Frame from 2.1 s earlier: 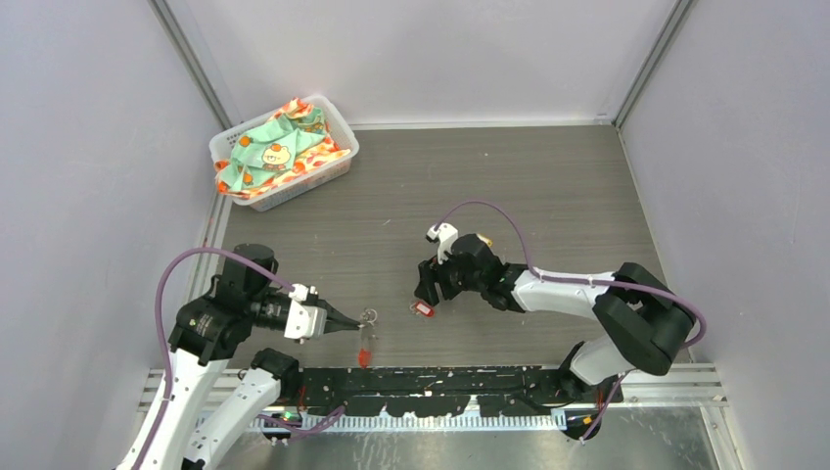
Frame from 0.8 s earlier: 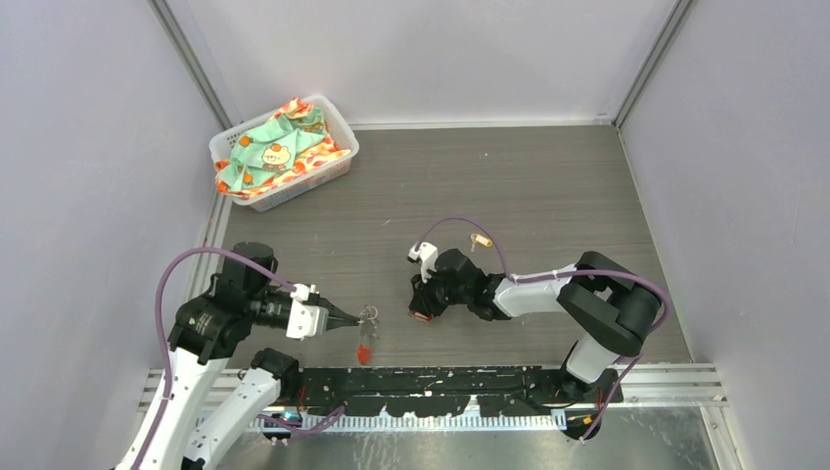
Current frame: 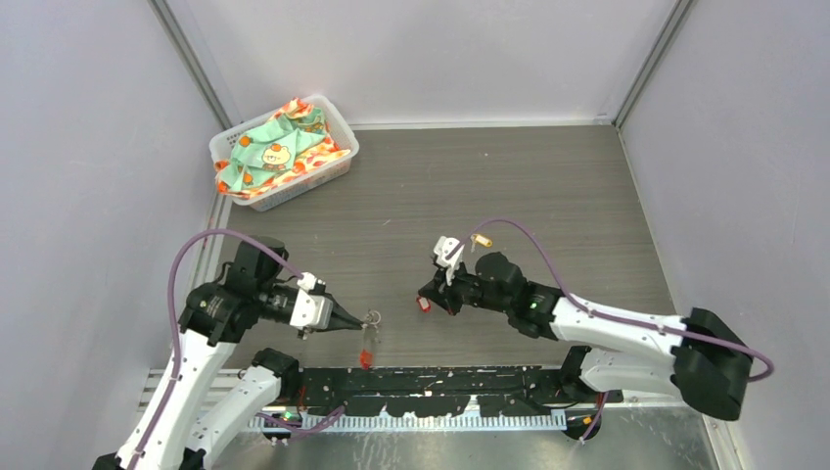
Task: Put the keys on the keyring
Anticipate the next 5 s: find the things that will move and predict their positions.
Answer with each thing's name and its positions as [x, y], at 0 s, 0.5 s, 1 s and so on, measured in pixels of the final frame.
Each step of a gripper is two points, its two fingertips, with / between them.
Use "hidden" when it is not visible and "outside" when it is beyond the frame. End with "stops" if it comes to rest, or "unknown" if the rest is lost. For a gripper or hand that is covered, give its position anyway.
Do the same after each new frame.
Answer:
key with red tag: [423, 302] [406, 299] [389, 323] [388, 331] [384, 332] [379, 331] [377, 333] [378, 334] stops
robot's right gripper: [420, 291]/[420, 291] [404, 288]/[404, 288] [390, 314]/[390, 314] [383, 322]/[383, 322] [379, 324]/[379, 324] [372, 320]/[372, 320] [371, 327]/[371, 327] [372, 329]/[372, 329] stops

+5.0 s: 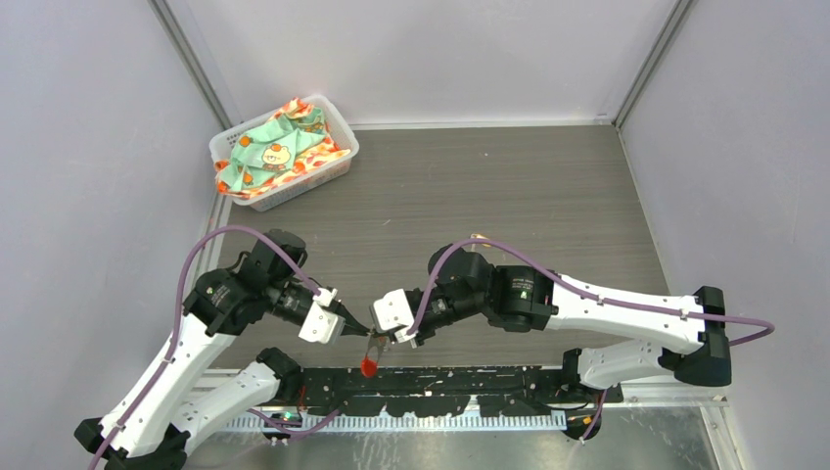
metal keyring holder with red tip: [373, 353] [371, 352] [372, 350] [376, 349] [379, 346] [381, 344] [383, 340] [386, 334] stops
key with red tag: [381, 339] [381, 339] [382, 339] [384, 337] [386, 332] [389, 328] [391, 324] [394, 318] stops
robot's left gripper: [369, 331]/[369, 332] [370, 329]/[370, 330] [371, 329]/[371, 329] [374, 325]/[374, 326] [377, 326]/[377, 327] [378, 327]/[377, 328] [383, 316]/[383, 317] [384, 313]/[383, 314] [384, 309]/[384, 310] [385, 307]/[384, 309] [382, 294]/[380, 308]
robot's right gripper: [374, 334]/[374, 334] [377, 334]/[377, 334] [380, 335]/[380, 335] [384, 335]/[384, 335] [387, 333]/[387, 333] [389, 334]/[389, 334] [390, 328]/[389, 320] [397, 314]/[397, 294] [392, 317]/[392, 302] [388, 311]/[388, 311] [383, 306]/[383, 306]

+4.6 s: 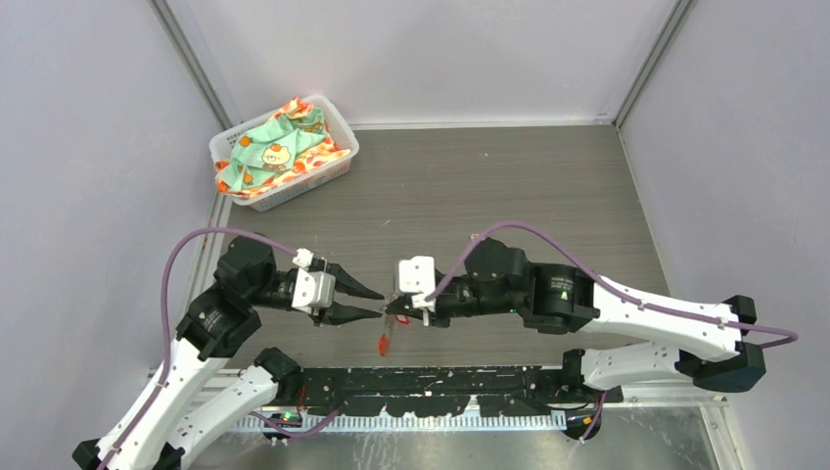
metal keyring holder with red tip: [386, 331] [388, 330] [388, 331] [385, 329] [390, 320] [397, 316] [396, 316] [394, 316] [395, 317] stops
key with red tag: [402, 318] [398, 314] [401, 317] [395, 316] [401, 302] [406, 301] [403, 301] [402, 300] [403, 301] [405, 305] [402, 309]
robot's left gripper: [385, 297]/[383, 312] [379, 299]/[377, 313] [381, 297]/[379, 312] [383, 303]/[382, 305] [386, 298]/[385, 299] [394, 288]/[394, 289] [394, 288]/[394, 289] [395, 287]/[395, 289] [389, 290]/[385, 308] stops
robot's right gripper: [387, 309]/[387, 309] [386, 307]/[386, 307] [387, 307]/[387, 307] [382, 306]/[382, 306] [398, 311]/[399, 296] [395, 289]/[398, 275] [395, 284]/[398, 270] [398, 284]/[398, 284] [395, 287]/[395, 287] [394, 296]/[394, 296] [388, 299]/[388, 299]

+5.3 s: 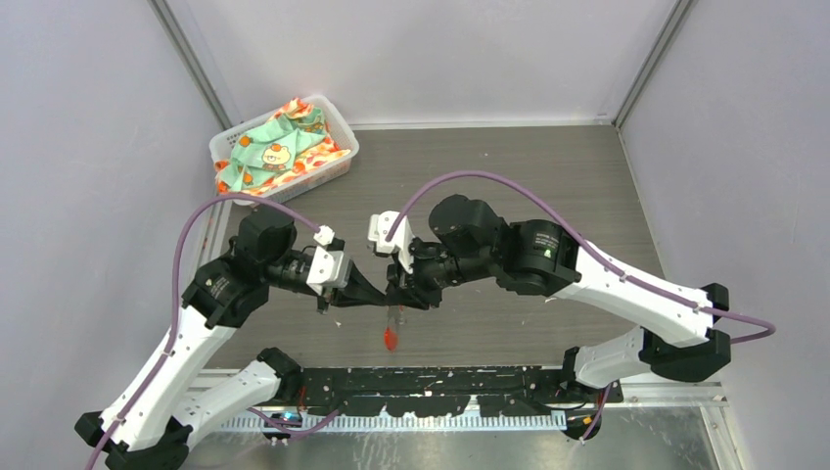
key with red tag: [399, 310] [409, 298] [411, 296] [411, 294] [412, 292] [409, 291] [407, 294] [408, 292] stops
robot's right gripper: [386, 299]/[387, 291] [428, 288]/[431, 267] [412, 291]/[412, 271] [412, 293]/[411, 282] [414, 300]/[413, 292] [419, 285]/[419, 268] [408, 291]/[408, 282] [409, 291]/[409, 291] [411, 300]/[410, 296] [410, 297]/[411, 259] [404, 284]/[404, 277]

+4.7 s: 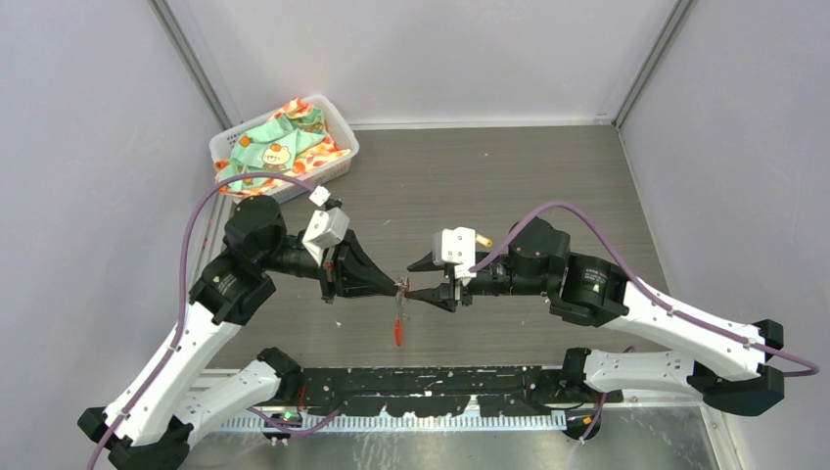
robot's left gripper: [397, 289]/[397, 290] [396, 288]/[396, 289] [396, 288]/[396, 289] [396, 285]/[396, 286] [395, 283]/[395, 284] [393, 270]/[390, 291] [393, 275]/[389, 293] [393, 285]/[392, 288] [394, 286]/[393, 287] [399, 289]/[399, 290] [400, 296]/[400, 297]
robot's right gripper: [405, 293]/[407, 269] [406, 285]/[406, 283] [413, 295]/[414, 265] [402, 287]/[402, 270] [400, 281]/[400, 281] [400, 283]/[400, 283] [399, 286]/[399, 286] [395, 285]/[395, 285] [396, 290]/[396, 276] [425, 298]/[427, 266] [414, 293]/[412, 271]

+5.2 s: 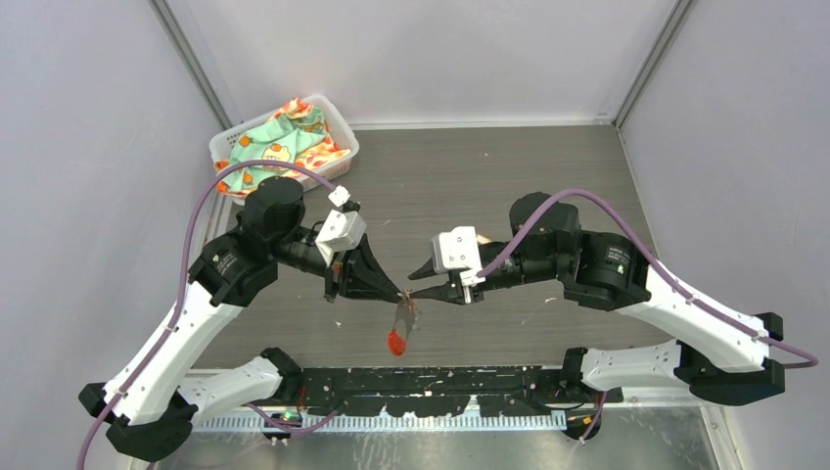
metal keyring holder with red tip: [402, 325] [399, 327] [396, 327] [398, 328] [399, 323] [403, 317] [408, 306] [402, 304] [395, 305] [399, 305] [402, 306]
robot's left gripper: [400, 297]/[400, 298] [400, 298]/[400, 298] [399, 299]/[399, 300] [399, 299]/[399, 300] [400, 294]/[400, 294] [405, 284]/[404, 285] [404, 272]/[404, 272] stops
robot's right gripper: [410, 294]/[408, 279] [413, 301]/[410, 287] [409, 296]/[406, 281] [409, 298]/[409, 298] [410, 299]/[410, 299] [410, 298]/[410, 296] [419, 293]/[418, 285] [410, 281]/[410, 265] [400, 280]/[401, 269] [401, 276]/[402, 269] [402, 277]/[402, 277]

